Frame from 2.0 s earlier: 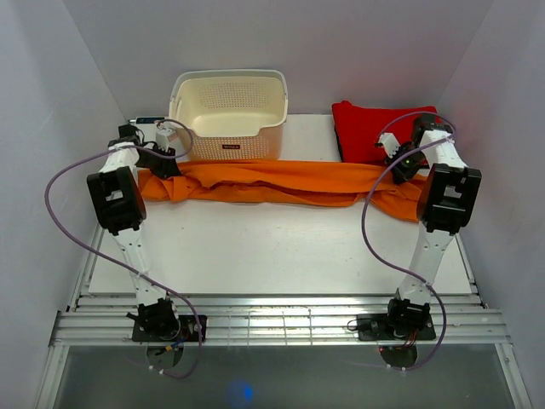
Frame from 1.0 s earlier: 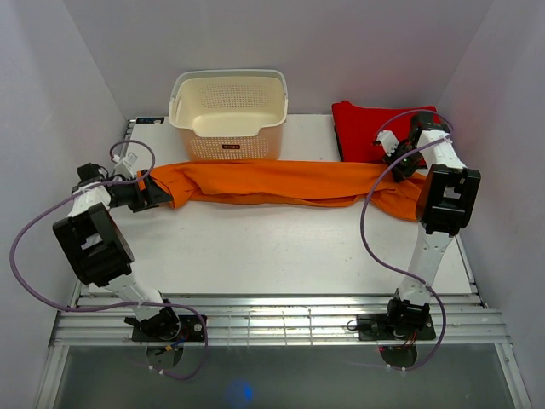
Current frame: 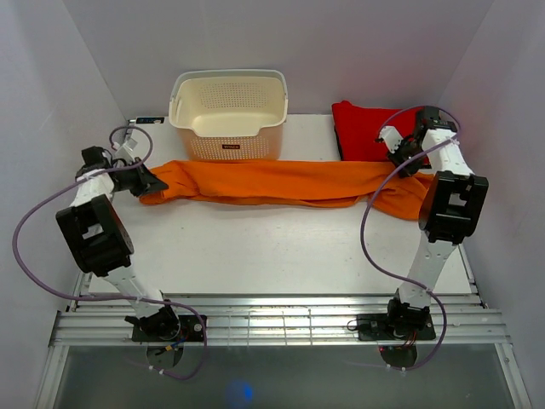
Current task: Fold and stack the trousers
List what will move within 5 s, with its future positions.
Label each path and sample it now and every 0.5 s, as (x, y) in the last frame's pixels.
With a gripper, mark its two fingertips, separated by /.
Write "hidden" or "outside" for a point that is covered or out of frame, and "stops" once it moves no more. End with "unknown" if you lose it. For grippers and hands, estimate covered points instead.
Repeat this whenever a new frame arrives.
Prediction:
orange trousers: (293, 186) (285, 201) (283, 228) (284, 232) (284, 232) (283, 233) (280, 236) (278, 236) (278, 236) (279, 241) (280, 246)
robot's left gripper: (167, 186)/(167, 186) (135, 224)/(135, 224) (119, 265)/(119, 265) (113, 264)/(126, 259) (106, 221)/(127, 222) (137, 233)/(154, 230) (126, 243)/(144, 240) (127, 234)/(147, 232) (134, 228)/(152, 225) (134, 232)/(152, 230) (130, 235)/(149, 239)
robot's right gripper: (402, 176)/(402, 176) (416, 214)/(416, 213) (410, 249)/(422, 229) (433, 230)/(446, 220) (407, 204)/(417, 196) (399, 211)/(401, 209) (440, 222)/(440, 222) (407, 210)/(419, 199) (389, 209)/(392, 206) (418, 219)/(419, 219) (425, 237)/(434, 226)

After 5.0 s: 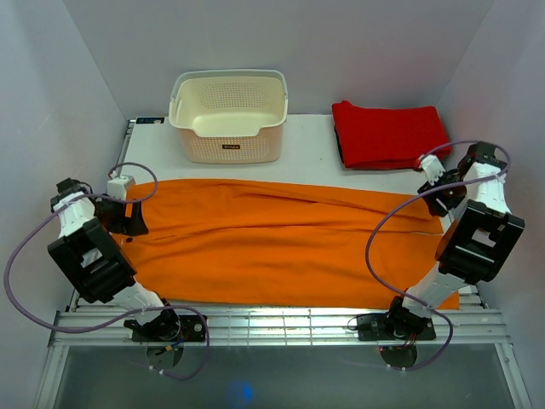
robot's left gripper: (128, 226)/(148, 230) (180, 220)/(195, 228) (241, 212)/(253, 226) (267, 218)/(276, 229) (267, 220)/(274, 231) (237, 205)/(250, 213) (162, 184)/(178, 186) (121, 187)/(135, 186) (121, 194)/(134, 191) (134, 190)/(137, 188) (131, 174)/(131, 174)
robot's right gripper: (430, 215)/(442, 202) (399, 213)/(404, 206) (385, 213)/(390, 206) (389, 206)/(389, 206) (389, 174)/(394, 168) (390, 194)/(402, 180) (387, 233)/(395, 222) (387, 228)/(397, 216) (352, 257)/(357, 243) (349, 269)/(352, 255) (351, 271)/(353, 256)

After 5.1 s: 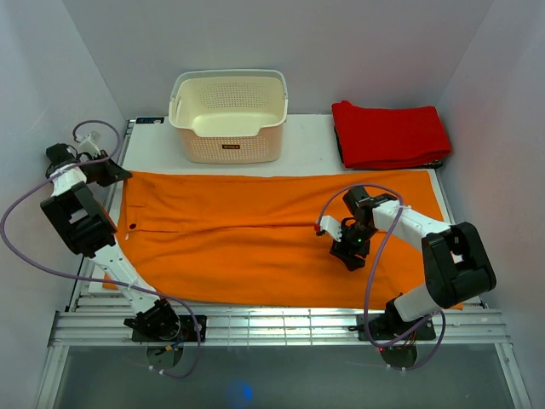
robot's left gripper: (131, 174)/(131, 174) (131, 167)/(131, 167) (125, 168)/(133, 164) (122, 175)/(132, 170) (130, 184)/(139, 179) (135, 173)/(135, 173) (124, 166)/(132, 161) (119, 172)/(131, 172) (169, 203)/(177, 205) (162, 227)/(168, 229) (151, 195)/(163, 201)
robot's right gripper: (351, 271)/(353, 256) (352, 271)/(354, 256) (351, 269)/(353, 250) (325, 279)/(323, 259) (311, 285)/(309, 266) (313, 287)/(310, 267) (314, 287)/(311, 267) (323, 255)/(328, 231) (347, 221)/(357, 209) (352, 241)/(357, 232) (362, 227)/(369, 213)

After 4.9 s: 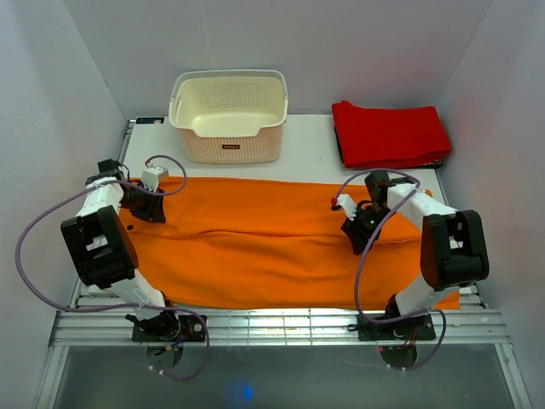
robot's left gripper: (158, 217)/(165, 220) (136, 163)/(149, 170) (134, 166)/(143, 170) (134, 161)/(144, 169) (144, 170)/(152, 179) (143, 171)/(149, 178) (142, 173)/(150, 182) (145, 172)/(152, 180) (148, 180)/(149, 182) (145, 172)/(145, 172) (121, 175)/(121, 175)
robot's right gripper: (355, 252)/(360, 242) (407, 189)/(415, 177) (406, 194)/(413, 183) (407, 194)/(408, 190) (407, 193)/(407, 193) (407, 192)/(407, 192) (408, 191)/(408, 191) (408, 191)/(408, 191) (408, 191)/(408, 191) (413, 175)/(413, 175) (432, 190)/(432, 190)

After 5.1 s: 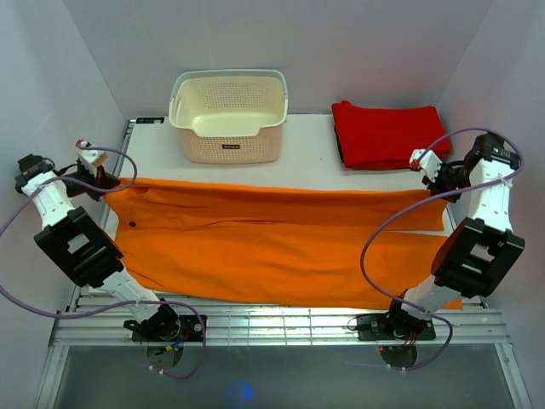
orange trousers: (285, 244) (290, 256) (294, 245) (294, 224) (293, 227) (303, 240) (304, 242) (305, 244) (305, 244) (305, 244) (299, 239)
robot's left gripper: (119, 180)/(119, 180) (139, 248)/(139, 248) (152, 231)/(152, 231) (128, 157)/(128, 157) (121, 173)/(121, 173) (134, 232)/(134, 232) (124, 206)/(124, 206) (111, 222)/(127, 236) (110, 223)/(124, 229) (114, 233)/(134, 231) (118, 240)/(136, 233)
robot's right gripper: (433, 196)/(433, 195) (414, 272)/(414, 272) (427, 224)/(427, 224) (437, 187)/(437, 187) (438, 227)/(438, 227) (432, 264)/(432, 264) (438, 246)/(438, 245) (433, 280)/(437, 265) (447, 250)/(456, 231) (419, 272)/(429, 258) (411, 248)/(419, 237)

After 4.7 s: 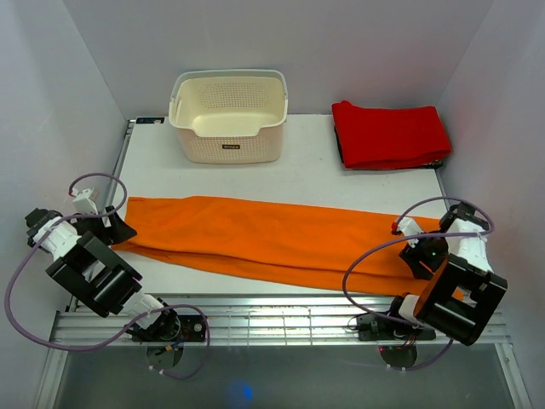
orange trousers: (305, 244) (294, 235) (292, 233) (292, 233) (292, 233) (290, 233) (287, 231) (297, 237) (301, 239) (303, 244) (301, 239)
robot's left gripper: (116, 235)/(135, 231) (117, 240)/(135, 232) (106, 243)/(122, 228) (115, 260)/(127, 246) (127, 256)/(130, 251) (121, 224)/(121, 224) (131, 165)/(131, 165) (130, 242)/(130, 242) (131, 248)/(131, 248) (129, 248)/(129, 248) (127, 245)/(127, 245)
robot's right gripper: (415, 276)/(424, 262) (407, 239)/(415, 228) (353, 214)/(360, 194) (298, 232)/(299, 210) (296, 255)/(297, 235) (301, 249)/(301, 247) (302, 241)/(302, 240) (305, 257)/(305, 256) (306, 256)/(306, 256) (304, 270)/(304, 269) (300, 252)/(300, 252)

